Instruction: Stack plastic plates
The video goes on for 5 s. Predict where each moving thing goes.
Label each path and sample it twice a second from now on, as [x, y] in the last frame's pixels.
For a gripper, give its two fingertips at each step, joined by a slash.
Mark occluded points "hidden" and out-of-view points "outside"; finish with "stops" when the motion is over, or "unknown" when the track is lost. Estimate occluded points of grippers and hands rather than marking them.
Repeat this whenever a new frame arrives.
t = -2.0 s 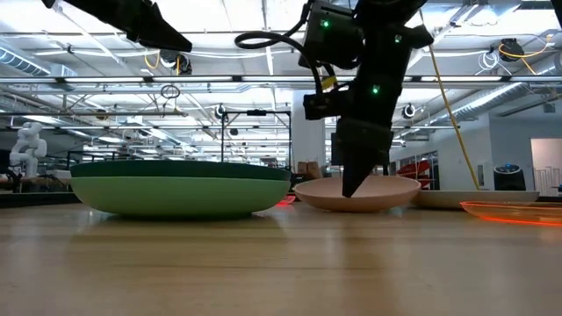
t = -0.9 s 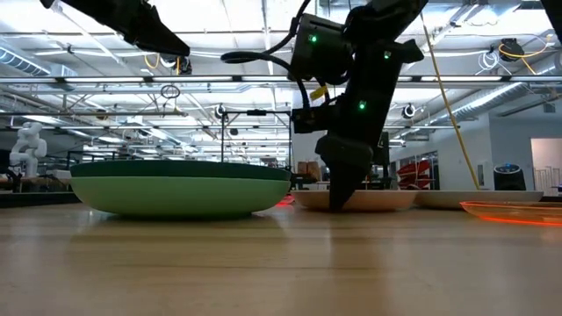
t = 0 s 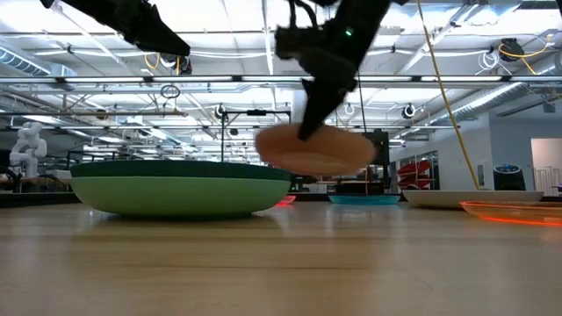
pink plastic plate: [315, 149] [252, 140] [204, 146] [189, 166] [185, 171] stops
light grey plastic plate: [472, 199] [472, 199] [472, 199] [472, 199] [472, 199] [472, 199] [472, 199] [472, 199] [469, 199] [456, 177] [410, 151]
robot's right gripper: [299, 137]/[299, 137] [224, 108]/[224, 108] [219, 113]/[221, 113] [223, 114]/[226, 116] [294, 124]/[301, 127] [382, 151]/[390, 149] [404, 175]/[412, 170] [414, 205]/[423, 200] [420, 204]/[421, 203] [420, 180]/[420, 179] [381, 143]/[382, 143]

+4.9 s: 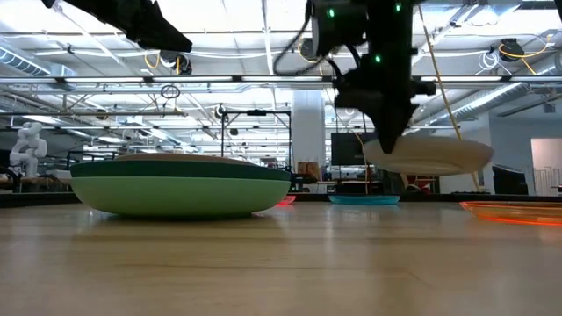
light grey plastic plate: [428, 155] [339, 133] [251, 95] [221, 118] [216, 118] [207, 132] [190, 167] stops
robot's left gripper: [192, 49]/[192, 45] [192, 49]/[192, 45] [192, 49]/[192, 45] [192, 49]/[192, 44] [192, 49]/[192, 44] [188, 56]/[188, 50] [182, 56]/[181, 46] [188, 87]/[190, 79] [182, 130]/[187, 127] [162, 148]/[169, 149] [138, 178]/[146, 181]
robot's right gripper: [390, 151]/[390, 150] [321, 118]/[321, 118] [256, 83]/[256, 83] [231, 108]/[231, 108] [228, 106]/[228, 106] [229, 106]/[228, 105] [248, 120]/[244, 118] [300, 122]/[295, 120] [313, 87]/[311, 87] [330, 71]/[329, 73] [336, 82]/[335, 82]

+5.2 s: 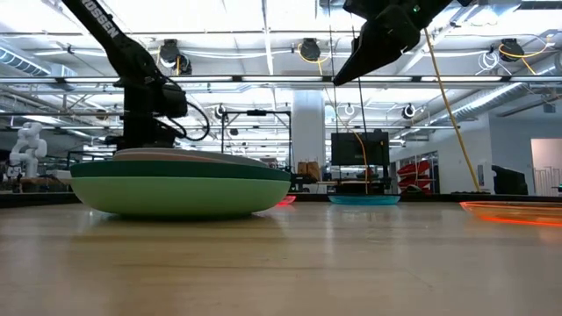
robot's left gripper: [135, 182]/[143, 184] [137, 187]/[145, 188] [150, 187]/[157, 188] [149, 197]/[156, 199] [162, 200]/[169, 202] [152, 194]/[159, 196] [148, 187]/[156, 188] [145, 187]/[153, 189] [145, 187]/[152, 189] [148, 187]/[156, 189] [152, 187]/[160, 188]

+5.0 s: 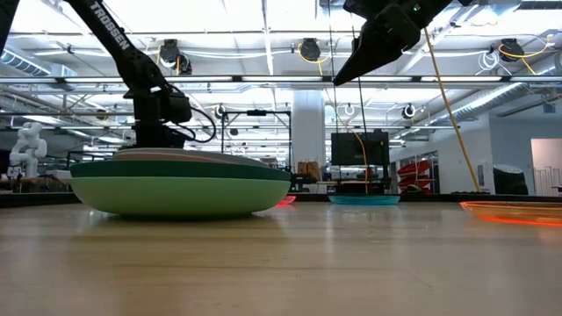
robot's left gripper: [152, 187]/[160, 188] [152, 187]/[160, 188] [149, 198]/[155, 199] [149, 199]/[156, 201] [152, 200]/[155, 201] [151, 200]/[155, 201] [151, 200]/[155, 201] [151, 200]/[155, 201] [152, 200]/[155, 201] [159, 194]/[159, 195] [166, 176]/[166, 176]

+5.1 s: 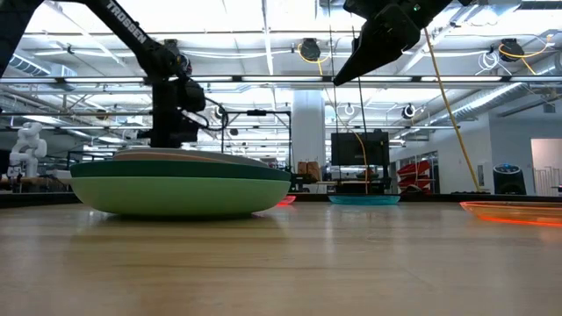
translucent blue plate: hidden [191, 162] [207, 109] [229, 63] [216, 97] [208, 124] [206, 130] hidden hidden hidden hidden
robot's left gripper: [167, 171]/[168, 171] [180, 148]/[180, 148] [194, 88]/[194, 88] [216, 52]/[216, 52] [211, 80]/[211, 80] [199, 105]/[199, 105] [199, 105]/[199, 105] [197, 106]/[199, 105] [199, 99]/[200, 100] [183, 119]/[180, 122] [194, 72]/[193, 74]
robot's right gripper: [336, 81]/[335, 82] [336, 81]/[335, 82] [338, 84]/[337, 85] [338, 84]/[337, 85] [338, 84]/[337, 85] [338, 84]/[337, 85] [338, 84]/[337, 85] [338, 84]/[337, 85] [338, 83]/[337, 85] [327, 89]/[330, 93] [329, 137]/[336, 139]

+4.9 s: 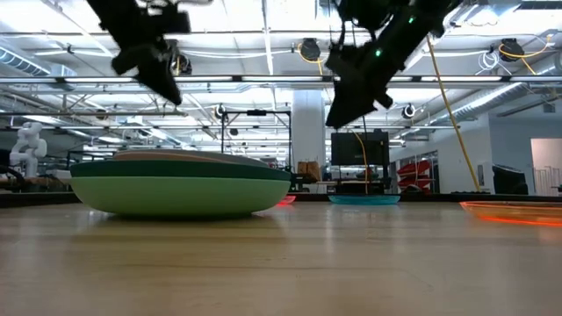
translucent blue plate: [364, 199] [364, 199] [364, 199] [364, 199] [364, 199] [364, 199] [358, 187] [311, 131] [238, 106] [203, 107] [207, 161]
robot's left gripper: [181, 101]/[179, 104] [187, 43]/[188, 43] [182, 50]/[183, 49] [182, 50]/[183, 49] [181, 51]/[182, 51] stops
robot's right gripper: [327, 123]/[334, 126] [315, 148]/[323, 150] [337, 187]/[345, 185] [337, 193]/[345, 190] [337, 197]/[346, 194] [341, 201]/[343, 200] [340, 183]/[340, 183] [297, 105]/[297, 105] [231, 59]/[231, 59] [207, 89]/[207, 89] [211, 99]/[213, 99]

